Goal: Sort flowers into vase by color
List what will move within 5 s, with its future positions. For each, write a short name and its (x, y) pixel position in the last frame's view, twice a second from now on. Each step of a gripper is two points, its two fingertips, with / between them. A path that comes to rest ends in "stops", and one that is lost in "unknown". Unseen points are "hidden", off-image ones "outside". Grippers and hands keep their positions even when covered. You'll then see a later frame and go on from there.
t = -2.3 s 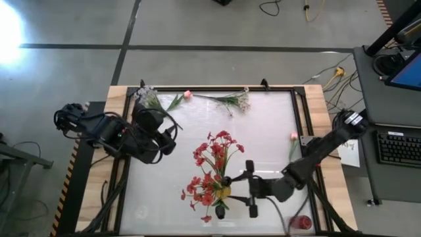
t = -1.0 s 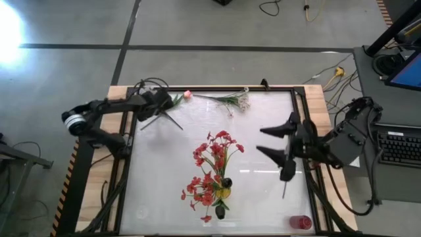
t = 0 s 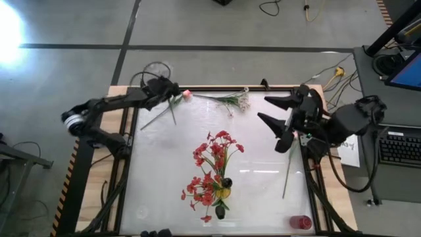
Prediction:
white flower bunch: (164, 88) (181, 63) (201, 66) (218, 71) (218, 63) (222, 82) (232, 75) (220, 86) (222, 90) (221, 93) (238, 99)
robot's left gripper: (167, 92)/(167, 92) (184, 70)/(184, 70) (212, 84)/(212, 84) (224, 88)/(224, 88) (219, 91)/(220, 96) (228, 91)/(229, 100) (231, 98)/(230, 107) (234, 94)/(234, 106) (233, 104)/(233, 104) (234, 109)/(234, 109) (224, 109)/(223, 115)
robot's right gripper: (258, 113)/(264, 99) (239, 103)/(244, 91) (210, 105)/(213, 93) (211, 99)/(212, 96) (223, 93)/(223, 93) (225, 109)/(225, 109) (234, 103)/(234, 103) (225, 111)/(225, 111) (226, 118)/(226, 111) (226, 118)/(226, 114) (235, 113)/(235, 113)

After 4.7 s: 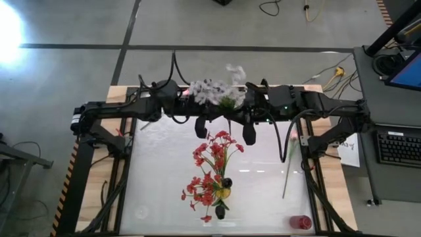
white flower bunch: (220, 93) (250, 103) (291, 145) (327, 189) (334, 217) (329, 228) (322, 226) (316, 223) (312, 221) stops
red vase: (301, 223) (301, 223) (301, 223) (301, 223) (301, 223) (299, 220) (295, 216) (293, 214) stops
robot's left gripper: (233, 108)/(233, 110) (216, 110)/(215, 118) (213, 112)/(211, 120) (225, 119)/(224, 124) (228, 120)/(228, 124) (228, 117)/(228, 122) (228, 117)/(228, 121) (227, 115)/(227, 119) (217, 108)/(218, 111) (195, 92)/(196, 95) (185, 93)/(187, 97)
robot's right gripper: (225, 115)/(225, 115) (250, 117)/(250, 117) (281, 160)/(281, 160) (313, 204)/(313, 204) (320, 225)/(319, 225) (313, 228)/(313, 228) (306, 220)/(306, 220) (307, 221)/(303, 218) (317, 220)/(308, 212) (325, 194)/(319, 185) (295, 153)/(299, 147)

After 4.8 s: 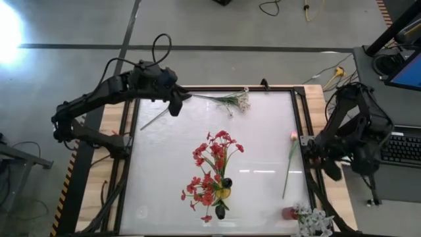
pink tulip: (290, 160) (290, 160) (290, 160) (290, 160) (284, 161) (276, 164) (269, 166) (268, 161) (264, 150) (261, 138) (264, 140)
robot's left gripper: (189, 92)/(191, 96) (181, 95)/(183, 99) (177, 98)/(178, 102) (175, 99)/(177, 103) (175, 99)/(177, 103) (176, 99)/(177, 103) (176, 99)/(177, 103) (176, 103)/(178, 107) (182, 104)/(183, 108) (187, 101)/(187, 105) (198, 98)/(198, 101)
robot's right gripper: (309, 167)/(309, 158) (281, 146)/(288, 145) (284, 152)/(293, 154) (286, 155)/(294, 157) (286, 157)/(288, 157) (274, 160)/(274, 160) (267, 158)/(270, 158) (268, 146)/(273, 147) (266, 143)/(266, 143) (253, 121)/(253, 121) (254, 125)/(254, 125)

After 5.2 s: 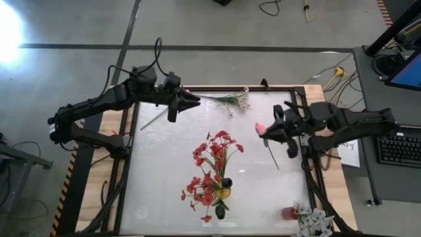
white flower bunch: (312, 221) (312, 221) (312, 221) (312, 221) (312, 221) (313, 221) (319, 226) (323, 230) (322, 230) stops
red vase: (292, 213) (292, 213) (292, 213) (292, 213) (292, 213) (292, 213) (292, 221) (292, 227) stops
pink tulip: (266, 141) (298, 159) (317, 176) (318, 184) (316, 195) (318, 198) (318, 201) stops
robot's right gripper: (259, 135)/(259, 135) (294, 158)/(294, 158) (311, 180)/(311, 180) (314, 189)/(314, 189) (315, 196)/(315, 196) (324, 196)/(324, 196) (321, 202)/(321, 202) (322, 202)/(322, 202) (324, 201)/(324, 201) (326, 201)/(326, 201) (323, 205)/(323, 205)

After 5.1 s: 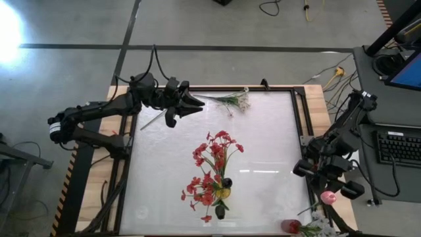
white flower bunch: (318, 229) (318, 229) (318, 229) (318, 229) (318, 229) (318, 229) hidden (271, 236) (263, 209) (255, 183) (255, 183)
red vase: (291, 226) (291, 226) (291, 226) (291, 226) (291, 226) (291, 226) (297, 229) (299, 230) (300, 223) (301, 216) (302, 215)
pink tulip: (318, 203) (312, 208) (314, 211) (312, 209) (313, 207) (313, 210) (312, 216) (308, 216) (303, 207) (294, 187) (279, 157)
robot's right gripper: (323, 205)/(323, 205) (316, 209)/(316, 209) (317, 211)/(317, 211) (314, 210)/(314, 210) (316, 207)/(316, 207) (315, 210)/(315, 210) (313, 218)/(313, 218) (310, 218)/(310, 218) (304, 209)/(304, 209) (296, 196)/(296, 196) (271, 147)/(271, 147)

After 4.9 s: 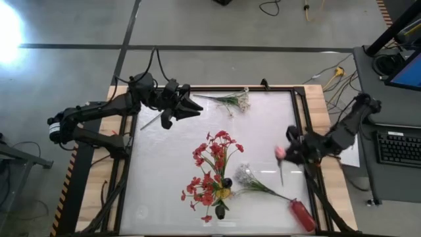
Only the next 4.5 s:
white flower bunch: (255, 183) (255, 183) (255, 183) (255, 183) (255, 183) (255, 183) (255, 184) (255, 184) (257, 182) (250, 176)
red vase: (302, 215) (302, 215) (302, 215) (302, 215) (302, 215) (302, 215) (302, 217) (302, 219) (303, 220) (292, 209)
pink tulip: (281, 163) (273, 136) (278, 146) (280, 152) stops
robot's left gripper: (202, 110)/(200, 113) (206, 112)/(204, 115) (207, 114)/(206, 116) (204, 123)/(202, 126) (201, 128)/(199, 131) (202, 127)/(199, 131) (203, 125)/(201, 129) stops
robot's right gripper: (276, 159)/(276, 159) (267, 125)/(267, 125) (270, 131)/(270, 131) (271, 145)/(277, 142) (279, 181)/(288, 178) (290, 208)/(303, 201) (292, 215)/(301, 206) (293, 217)/(300, 210) (299, 221)/(307, 212) (283, 214)/(289, 207)

